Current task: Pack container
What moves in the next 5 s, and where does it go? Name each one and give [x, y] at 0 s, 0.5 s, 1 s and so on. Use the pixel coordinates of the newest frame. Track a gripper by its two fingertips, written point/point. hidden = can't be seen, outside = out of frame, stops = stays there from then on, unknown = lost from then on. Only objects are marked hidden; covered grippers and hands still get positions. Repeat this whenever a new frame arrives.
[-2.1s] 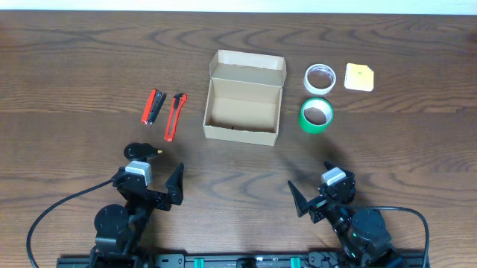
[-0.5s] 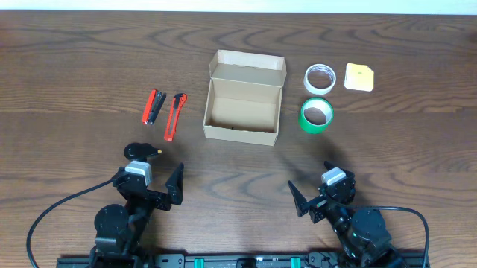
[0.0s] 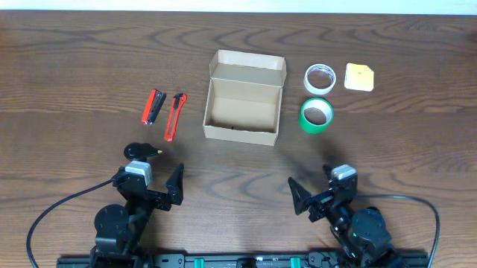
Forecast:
green tape roll: [316, 115] [316, 115] [316, 115] [317, 116] [318, 117] [305, 92] [272, 67] [225, 93] [230, 102] [235, 108] [235, 108]
robot's right gripper: [290, 178]/[322, 168] [299, 164]/[320, 163] [324, 113]/[360, 130] [322, 107]/[356, 121] [323, 119]/[340, 125] [333, 115]/[334, 115] [264, 62]/[264, 62] [242, 94]/[242, 94] [241, 100]/[245, 99] [240, 104]/[257, 103] [310, 60]/[330, 63]

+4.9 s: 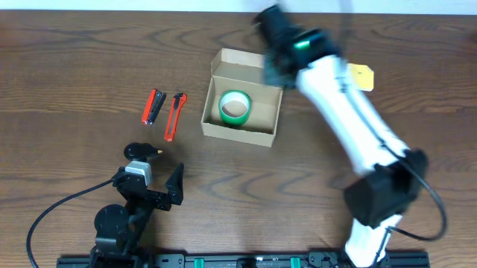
white tape roll: hidden [320, 79] [320, 79] [320, 79] [319, 79] [318, 78] [321, 66] [297, 50] [226, 89] [226, 98] [231, 100]
robot's right gripper: [278, 72]/[297, 73] [338, 62]/[357, 68] [330, 63]/[348, 70] [327, 71]/[341, 75] [325, 74]/[338, 78] [328, 79]/[334, 80] [333, 78]/[334, 78] [306, 49]/[307, 49] [239, 90]/[241, 90] [241, 97]/[243, 97] [245, 97]/[247, 97]

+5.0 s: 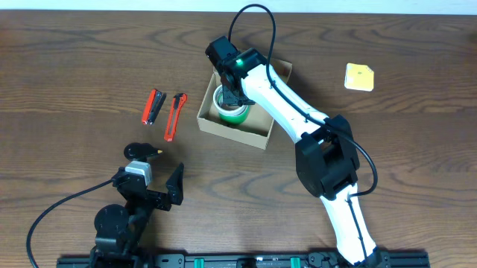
white tape roll: [231, 100] [231, 100] [231, 100] [231, 100] [231, 101] [229, 109] [238, 105] stops
robot's right gripper: [245, 98]/[247, 97] [241, 103]/[254, 102] [257, 98]/[275, 98] [275, 109]/[291, 111] [271, 118]/[281, 120] [276, 112]/[276, 112] [281, 105]/[292, 105] [286, 79]/[315, 80] [349, 55]/[386, 66] [345, 59]/[379, 69] [350, 58]/[383, 68]

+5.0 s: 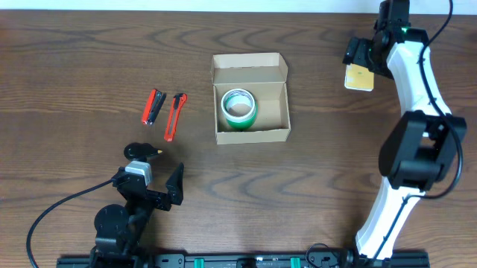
yellow sticky note pad: [359, 77] [359, 77] [359, 77] [360, 77] [359, 74] [341, 57] [275, 72] [242, 87] [237, 94] [235, 98] [234, 100]
robot's right gripper: [350, 58]/[383, 68] [349, 69]/[380, 79] [346, 73]/[376, 81] [347, 75]/[373, 81] [348, 72]/[369, 77] [327, 51]/[347, 55] [254, 67]/[275, 63] [226, 92]/[246, 89] [228, 91]/[248, 89] [226, 97]/[246, 97] [222, 95]/[248, 98]

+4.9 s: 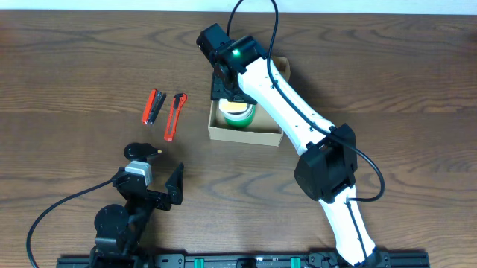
robot's left gripper: [147, 157]/[181, 164] [147, 157]/[181, 164] [147, 157]/[181, 164] [147, 157]/[181, 164] [147, 157]/[181, 164] [146, 157]/[181, 164] [147, 157]/[182, 164] [132, 161]/[169, 162] [109, 111]/[152, 102] [121, 101]/[161, 94] [123, 99]/[158, 98]
robot's right gripper: [222, 95]/[247, 98] [219, 95]/[251, 99] [218, 96]/[253, 101] [237, 104]/[279, 99] [284, 123]/[326, 114] [300, 161]/[341, 147] [300, 161]/[341, 148] [300, 161]/[340, 147] [316, 183]/[358, 167] [327, 191]/[371, 174] [327, 191]/[371, 174]

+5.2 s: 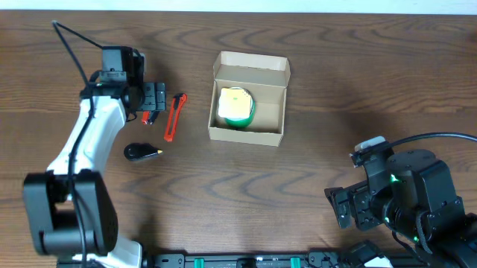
red and black stapler: [154, 106] [154, 106] [153, 106] [152, 106] [151, 106] [148, 103] hidden [275, 114] [273, 116] stops
robot's left gripper: [127, 96]/[161, 96] [137, 104]/[168, 106] [137, 109]/[169, 110] [141, 109]/[159, 110] [145, 111]/[153, 111] [140, 97]/[148, 97] [219, 97]/[227, 99] [273, 116]/[281, 117] [272, 112]/[280, 112] [270, 112]/[279, 112] [267, 112]/[282, 112]

